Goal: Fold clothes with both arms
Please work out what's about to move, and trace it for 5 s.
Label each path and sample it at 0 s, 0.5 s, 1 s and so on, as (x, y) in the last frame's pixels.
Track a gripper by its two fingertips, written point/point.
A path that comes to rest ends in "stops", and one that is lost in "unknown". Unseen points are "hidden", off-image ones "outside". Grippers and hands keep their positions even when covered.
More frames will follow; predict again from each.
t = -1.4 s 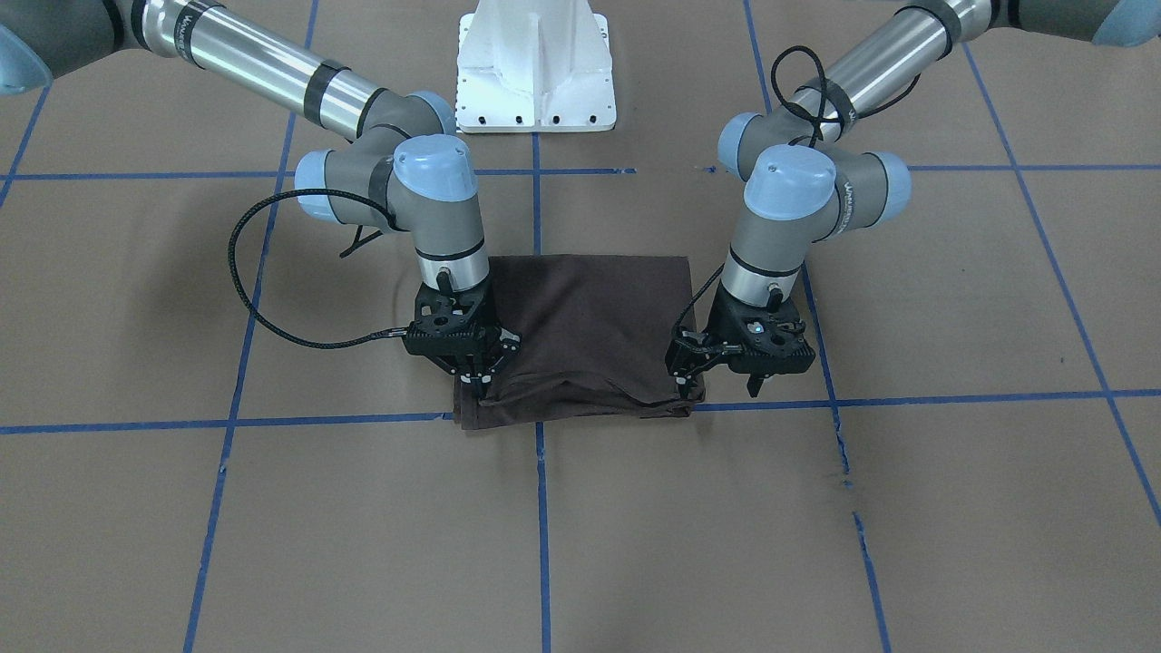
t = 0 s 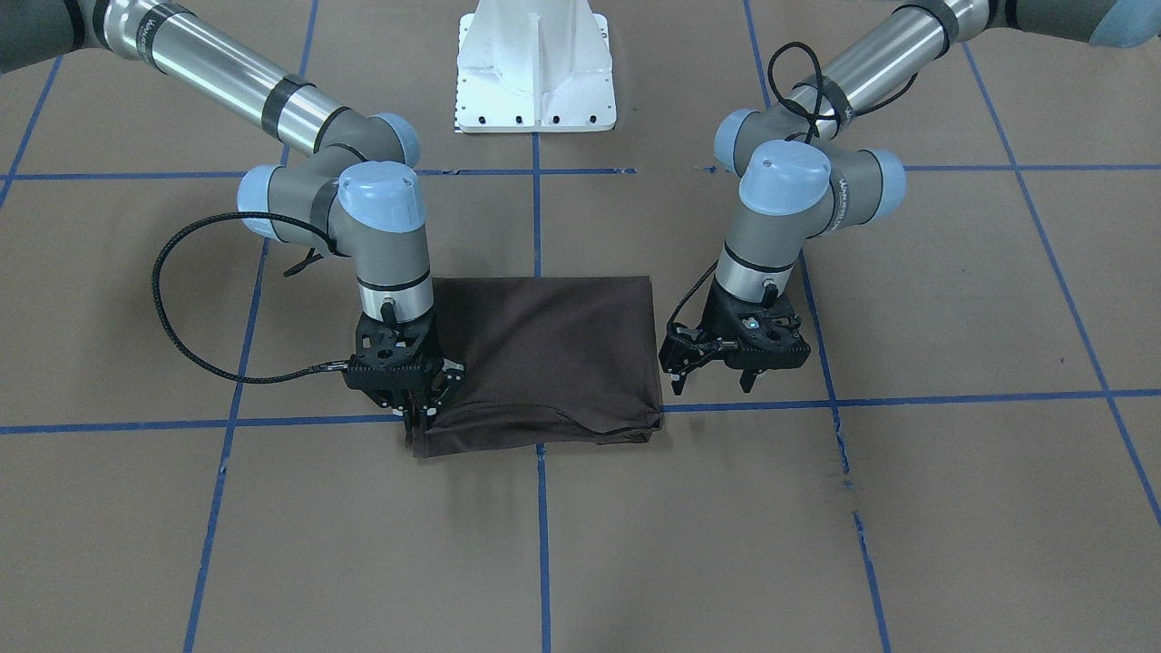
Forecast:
robot's left gripper: (741, 389)/(679, 391) (736, 385)/(672, 386) (747, 372)/(684, 370) (816, 346)/(755, 343) (999, 334)/(934, 329) outside/(1109, 297) outside outside outside stops
robot's right gripper: (427, 427)/(414, 427) (408, 431)/(342, 436) (313, 400)/(231, 412) (149, 390)/(60, 409) outside outside outside outside stops

